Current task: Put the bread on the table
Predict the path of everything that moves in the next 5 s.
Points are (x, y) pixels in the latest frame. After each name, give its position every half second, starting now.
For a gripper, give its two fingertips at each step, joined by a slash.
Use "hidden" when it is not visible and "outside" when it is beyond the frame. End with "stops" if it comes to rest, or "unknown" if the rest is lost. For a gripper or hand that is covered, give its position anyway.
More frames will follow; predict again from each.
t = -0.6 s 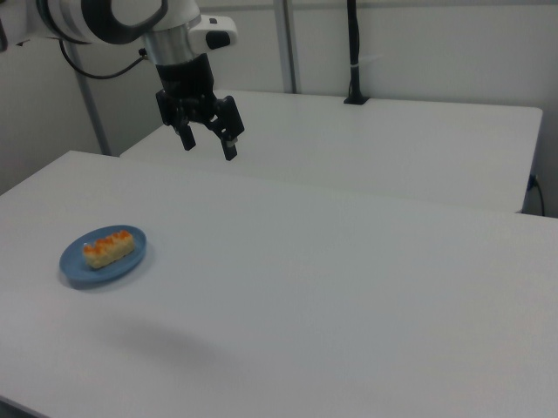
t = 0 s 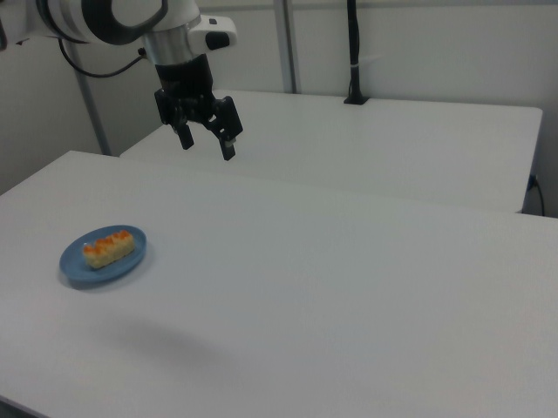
bread with orange topping: (109, 249) (109, 249) (109, 249) (109, 249) (109, 249) (109, 249) (109, 249) (109, 249) (126, 244) (163, 233) (199, 222)
gripper: (228, 157)/(190, 148) (228, 157)/(190, 148) (224, 159)/(186, 150) (214, 164)/(176, 157) (186, 183)/(146, 178) (135, 203)/(105, 191) (106, 235)/(85, 219) (110, 248)/(93, 232) (114, 255)/(105, 247) (114, 230)/(111, 228) (189, 216)/(183, 216)

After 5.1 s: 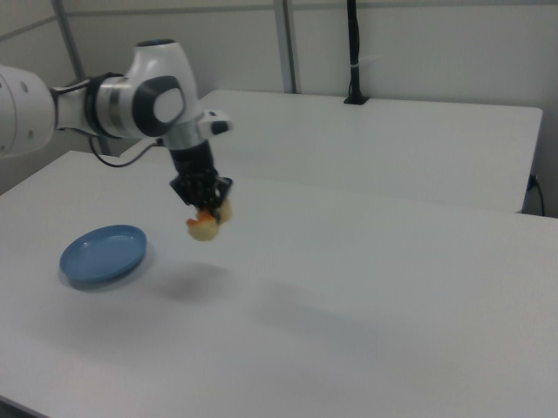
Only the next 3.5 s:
bread with orange topping: (209, 219) (262, 258) (304, 291) (307, 298) (310, 304) stops
gripper: (216, 223)/(210, 222) (272, 254)/(265, 253) (313, 298)/(307, 298) (322, 305)/(305, 304) (336, 294)/(292, 291) (292, 225)/(248, 214) (207, 158)/(169, 147) (203, 156)/(167, 146)

